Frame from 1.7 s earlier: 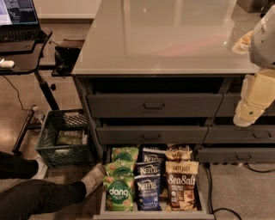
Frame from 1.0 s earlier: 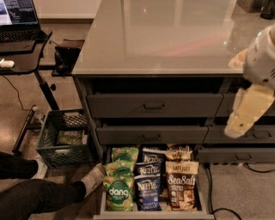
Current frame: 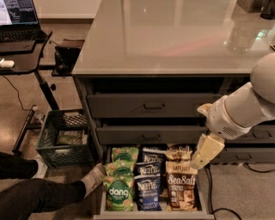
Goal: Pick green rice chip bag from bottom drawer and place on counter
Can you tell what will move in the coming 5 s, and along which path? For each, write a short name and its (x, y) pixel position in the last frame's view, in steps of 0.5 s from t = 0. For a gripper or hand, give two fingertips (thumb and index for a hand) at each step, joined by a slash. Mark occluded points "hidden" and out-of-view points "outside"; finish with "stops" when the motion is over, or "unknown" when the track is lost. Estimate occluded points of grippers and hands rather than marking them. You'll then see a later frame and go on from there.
robot gripper: (194, 166)/(199, 110) (184, 174)/(191, 121) (175, 181)/(184, 131) (165, 186)/(176, 140) (154, 186)/(168, 143) (152, 187)/(166, 144) (148, 188)/(161, 146) (144, 188)/(155, 148) (143, 187)/(149, 147) (142, 186)/(147, 147) (141, 185)/(146, 147)

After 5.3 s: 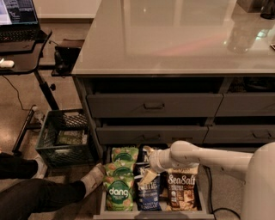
robot gripper: (140, 185)/(145, 147) (137, 189)/(142, 152) (135, 189)/(139, 155) (130, 192)/(134, 160) (127, 194)/(131, 166) (126, 197)/(129, 169) (125, 198)/(126, 172) (124, 198)/(126, 175) (123, 197)/(126, 179) (122, 196)/(125, 182) (122, 195)/(125, 183)

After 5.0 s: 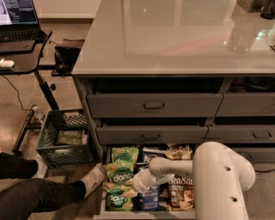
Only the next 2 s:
green rice chip bag: (118, 197) (118, 198) (115, 199) (115, 195) (122, 182)
black handheld controller: hidden hidden hidden (14, 99) (21, 99)
robot gripper: (122, 195)/(125, 183) (122, 197)/(124, 186) (119, 198)/(121, 187) (120, 193)/(121, 182) (130, 180)/(131, 168)
human hand: outside outside outside (3, 97)/(25, 106) (8, 97)/(34, 107)

